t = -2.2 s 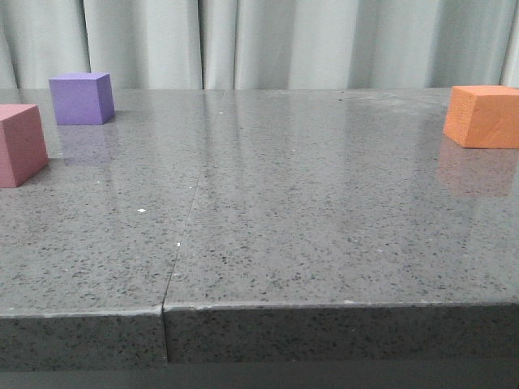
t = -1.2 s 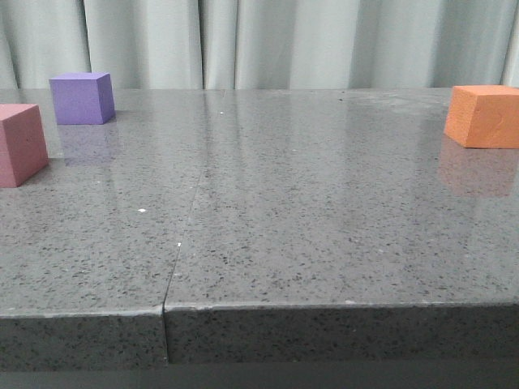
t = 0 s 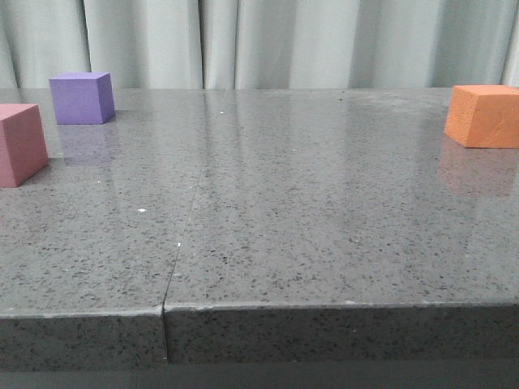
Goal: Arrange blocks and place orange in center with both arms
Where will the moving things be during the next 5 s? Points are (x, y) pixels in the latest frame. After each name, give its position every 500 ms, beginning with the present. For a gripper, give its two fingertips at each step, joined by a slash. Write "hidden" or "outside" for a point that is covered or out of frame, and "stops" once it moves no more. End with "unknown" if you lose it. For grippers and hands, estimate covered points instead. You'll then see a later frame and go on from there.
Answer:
orange block: (488, 117) (488, 117) (488, 117) (488, 117) (486, 116) (485, 116) (431, 70) (353, 87) (276, 104) (275, 108) (273, 118)
robot's right gripper: outside outside (497, 36)/outside (471, 86)/outside (466, 106)/outside (469, 107)/(517, 113) (411, 58)/(458, 67) (289, 68)/(334, 79) (255, 91)/(299, 102) (250, 89)/(304, 103) (246, 59)/(301, 76)

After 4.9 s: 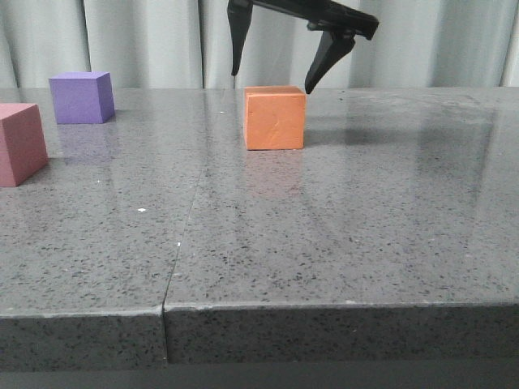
robot's right gripper: (246, 69)/(300, 85) outside/(299, 6) outside outside outside outside outside stops

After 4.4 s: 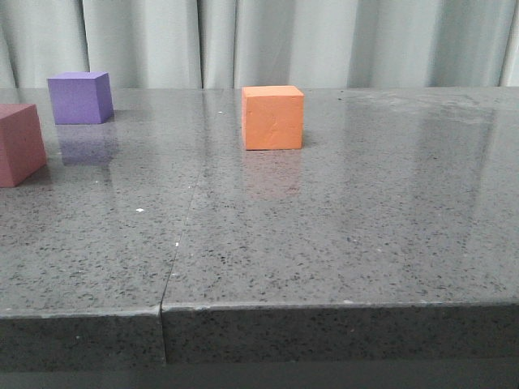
orange block: (273, 118) (273, 118) (273, 118) (273, 118) (273, 118) (273, 116) (263, 91) (161, 18) (56, 30) (36, 61) (41, 80)
robot's left gripper: outside outside outside/(245, 19) (260, 43)/(275, 70) (263, 70)/(278, 96) (265, 75)/(276, 94) (249, 53)/(267, 67) outside outside outside/(46, 30) (17, 75)/(61, 78)

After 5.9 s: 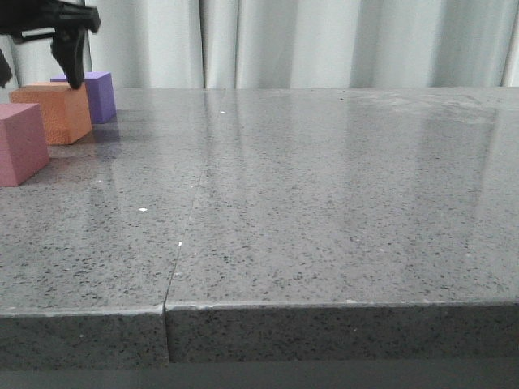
robot's left gripper: outside/(59, 42) outside outside outside outside outside outside outside outside stops

